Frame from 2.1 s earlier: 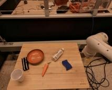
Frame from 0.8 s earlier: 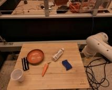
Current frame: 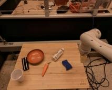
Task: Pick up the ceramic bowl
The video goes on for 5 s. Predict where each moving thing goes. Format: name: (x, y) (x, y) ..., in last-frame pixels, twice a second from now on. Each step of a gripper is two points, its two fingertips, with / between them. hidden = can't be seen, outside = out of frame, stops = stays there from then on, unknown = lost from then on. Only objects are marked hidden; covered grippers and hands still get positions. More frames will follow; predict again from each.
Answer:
robot's right gripper: (82, 62)/(78, 50) (79, 61)/(75, 49) (76, 60)/(71, 49) (72, 60)/(66, 48) (68, 59)/(61, 48) (64, 59)/(57, 48) (61, 59)/(53, 49) (58, 59)/(50, 49) (57, 58)/(49, 49) (56, 57)/(48, 49) (55, 56)/(46, 48)

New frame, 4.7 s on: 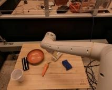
robot's right gripper: (56, 57)/(47, 49) (55, 56)/(46, 48) (54, 55)/(45, 48) (54, 54)/(45, 48) (53, 53)/(44, 47) (53, 53)/(43, 47) (52, 52)/(43, 47) (51, 52)/(41, 48) (50, 53)/(40, 49) (49, 53)/(40, 50) (48, 54)/(39, 50)

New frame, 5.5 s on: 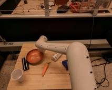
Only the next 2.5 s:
orange ceramic bowl: (35, 57) (34, 52) (34, 50) stops
robot's right gripper: (44, 53)/(40, 51) (42, 51)/(41, 50) (42, 50)/(41, 49) (41, 49)/(40, 49) (41, 48)/(40, 48) (40, 48)/(39, 48)

